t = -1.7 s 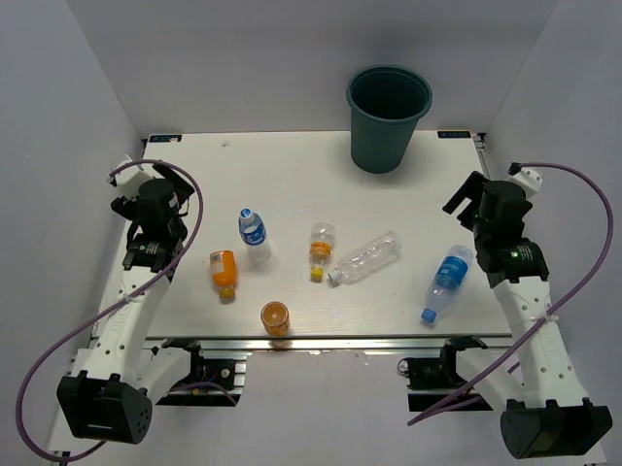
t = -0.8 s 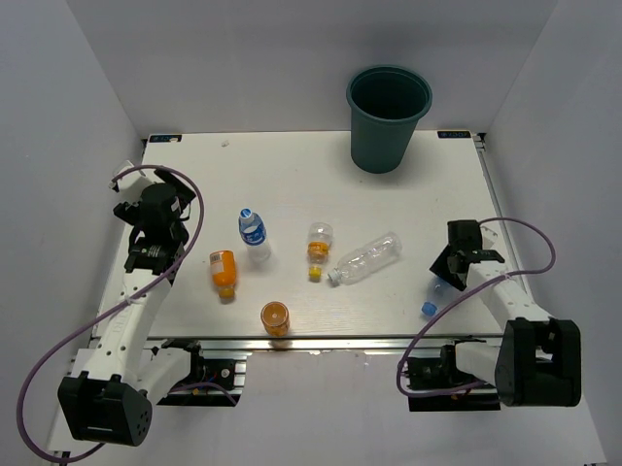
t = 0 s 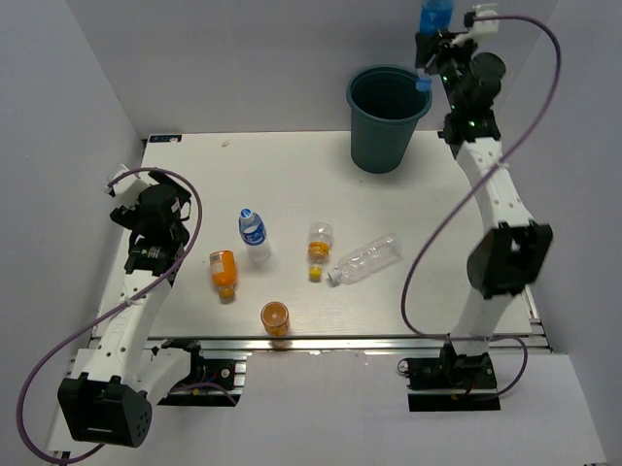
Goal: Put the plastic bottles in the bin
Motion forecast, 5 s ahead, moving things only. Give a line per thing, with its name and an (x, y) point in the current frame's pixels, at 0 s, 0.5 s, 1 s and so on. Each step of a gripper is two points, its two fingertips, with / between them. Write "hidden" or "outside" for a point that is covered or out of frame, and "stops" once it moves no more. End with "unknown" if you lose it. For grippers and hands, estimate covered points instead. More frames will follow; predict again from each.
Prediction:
blue-capped water bottle: (433, 29) (403, 80) (390, 107) (392, 110) (392, 110) (392, 110) (384, 107) (368, 101) hidden (373, 103) (373, 103)
clear unlabelled bottle: (366, 259) (366, 259) (366, 261) (367, 261) (373, 237) (390, 144) (405, 64) (397, 111) stops
small yellow-capped clear bottle: (319, 250) (319, 250) (320, 250) (320, 250) (309, 244) (293, 235) (286, 231) stops
robot's left gripper: (142, 209)/(167, 184) (141, 208)/(166, 182) (147, 213)/(168, 185) (141, 218)/(160, 188) (133, 221)/(151, 190) (138, 211)/(159, 182) (147, 202)/(172, 177) (160, 199)/(185, 176) (162, 209)/(185, 183) (207, 265)/(232, 245) (210, 285)/(233, 267)
robot's right gripper: (419, 34)/(439, 33) (383, 62)/(413, 51) (371, 199)/(369, 163) (365, 272)/(355, 245) (363, 261)/(361, 249) (379, 143)/(391, 126) (393, 38)/(424, 32) (372, 78)/(399, 62) (311, 230)/(309, 200) (322, 219)/(328, 189) (337, 207)/(350, 180)

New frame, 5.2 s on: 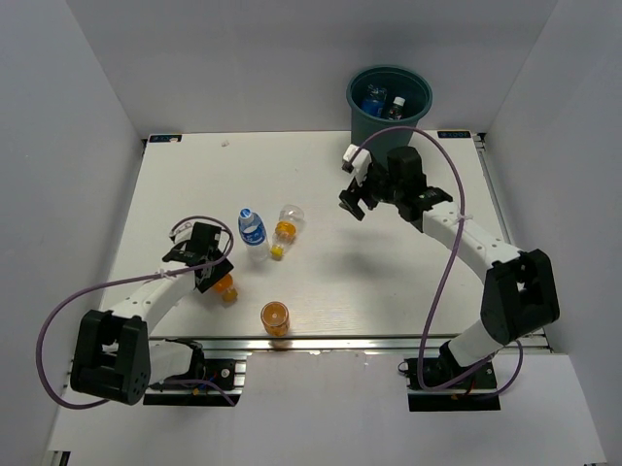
orange juice bottle with label: (221, 277) (198, 210) (279, 177) (292, 158) (311, 132) (394, 59) hidden hidden hidden hidden hidden
white-capped blue-label bottle: (254, 235) (254, 235) (254, 235) (254, 235) (254, 235) (254, 235) (254, 235) (255, 236) (255, 236) (287, 216) (318, 211)
robot's left gripper: (211, 281)/(225, 270) (178, 221)/(194, 203) (264, 176)/(282, 166) (281, 164)/(300, 155) (260, 166)/(290, 152) (217, 177)/(248, 159) (222, 202)/(254, 188) (233, 215)/(257, 207) (240, 216)/(253, 212) (252, 184)/(264, 180) (310, 190)/(321, 190)
robot's right gripper: (339, 204)/(353, 178) (332, 205)/(345, 175) (288, 210)/(298, 176) (280, 189)/(298, 166) (303, 160)/(315, 151) (382, 74)/(401, 72) (371, 87)/(401, 79) (383, 137)/(413, 128) (363, 174)/(382, 151) (329, 228)/(331, 194) (310, 234)/(310, 212)

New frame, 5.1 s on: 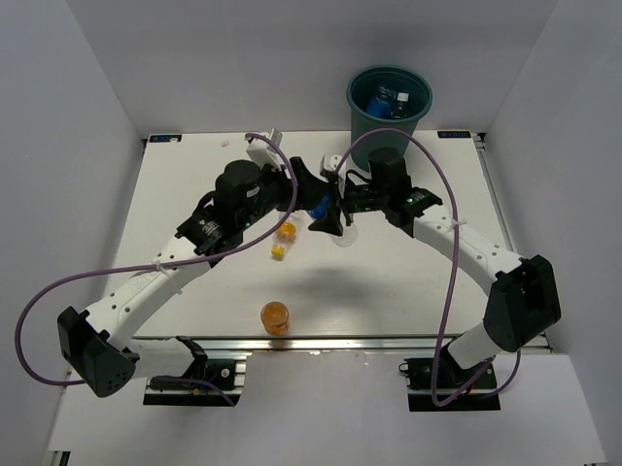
white-capped blue-label bottle: (326, 212) (390, 111) (386, 90) (378, 89) (371, 92) stops
small yellow-capped clear bottle: (287, 231) (287, 231) (287, 231) (287, 231) (287, 231) (292, 227) (316, 218) (340, 224) (341, 219) (341, 211) (354, 188)
robot's left gripper: (302, 184)/(328, 185) (238, 167)/(267, 157) (248, 185)/(277, 182) (257, 203)/(285, 203) (271, 217)/(297, 221) (285, 221)/(298, 222) (330, 210)/(341, 222) (348, 218)/(357, 233) (348, 211)/(359, 227) (346, 201)/(361, 220) (331, 187)/(354, 210)
robot's right gripper: (308, 226)/(311, 204) (366, 113)/(386, 101) (372, 51)/(402, 49) (390, 44)/(425, 41) (394, 133)/(427, 128) (390, 174)/(419, 171) (360, 203)/(377, 195) (350, 209)/(365, 200) (350, 205)/(364, 201) (348, 198)/(361, 195) (354, 186)/(370, 185)

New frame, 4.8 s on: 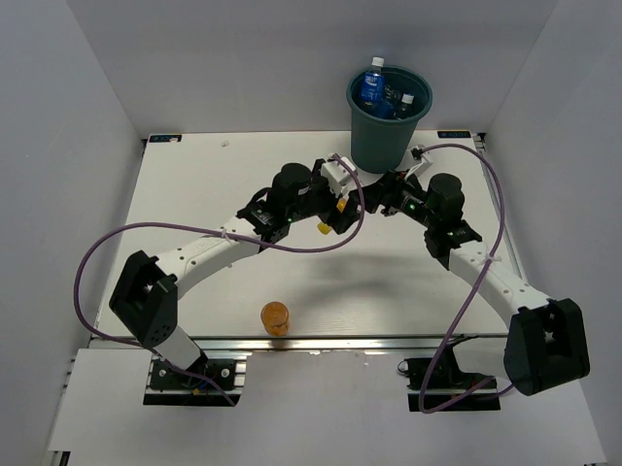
small yellow-capped clear bottle: (343, 206) (378, 150) (399, 86) (394, 97) (392, 108) stops
orange juice bottle: (275, 318) (275, 318) (275, 318) (275, 318) (275, 318) (275, 318) (275, 318) (274, 318) (275, 316) (326, 189) (396, 90)
robot's left gripper: (341, 189)/(361, 214) (299, 172)/(326, 189) (261, 171)/(289, 175) (265, 177)/(291, 180) (257, 193)/(283, 189) (230, 215)/(258, 205) (228, 220)/(256, 210) (226, 220)/(253, 209) (224, 220)/(252, 209) (219, 220)/(247, 208) (214, 213)/(241, 200)
robot's right gripper: (350, 192)/(365, 191) (380, 149)/(400, 151) (408, 59)/(435, 61) (393, 84)/(424, 83) (370, 107)/(400, 87) (307, 303)/(307, 268) (288, 332)/(285, 297) (278, 337)/(276, 304) (264, 329)/(264, 303) (299, 207)/(315, 189) (401, 62)/(426, 63)

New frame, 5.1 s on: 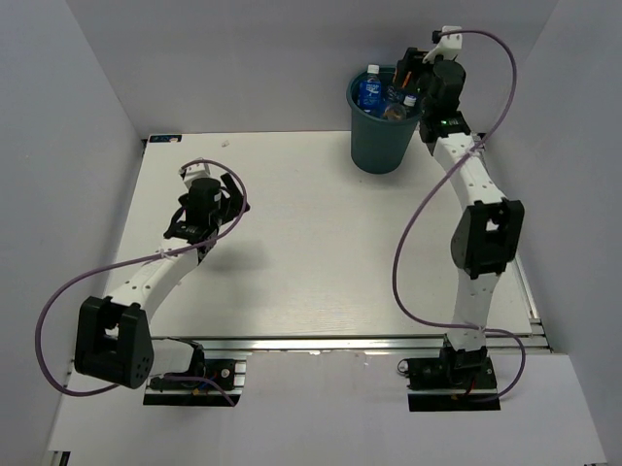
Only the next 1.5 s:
orange juice bottle: (407, 76) (404, 98) (407, 105) (407, 105)
robot's right gripper: (400, 62)/(425, 63) (393, 73)/(423, 69) (435, 103)/(472, 106) (435, 208)/(465, 219)

